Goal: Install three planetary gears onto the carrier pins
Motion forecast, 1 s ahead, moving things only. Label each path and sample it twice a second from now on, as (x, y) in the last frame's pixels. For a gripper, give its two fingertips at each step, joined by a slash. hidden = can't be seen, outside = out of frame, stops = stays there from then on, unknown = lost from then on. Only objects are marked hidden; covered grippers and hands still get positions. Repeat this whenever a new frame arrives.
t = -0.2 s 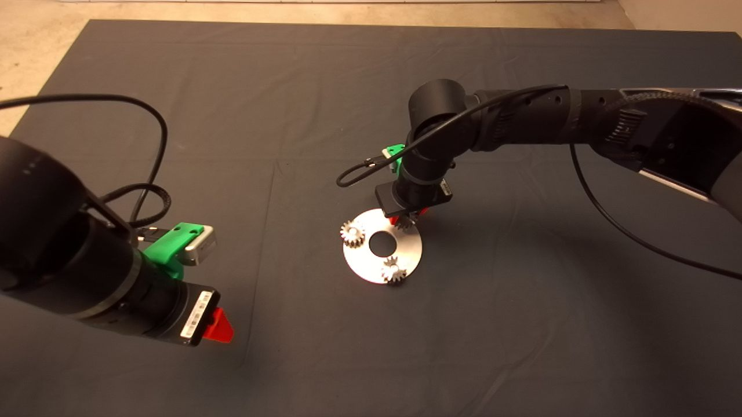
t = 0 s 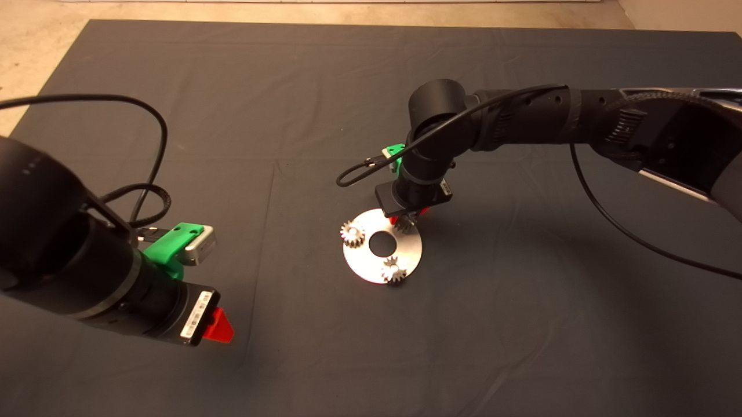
robot's right gripper: (393, 217)/(413, 212) (389, 222)/(414, 214) (418, 219)/(450, 208)

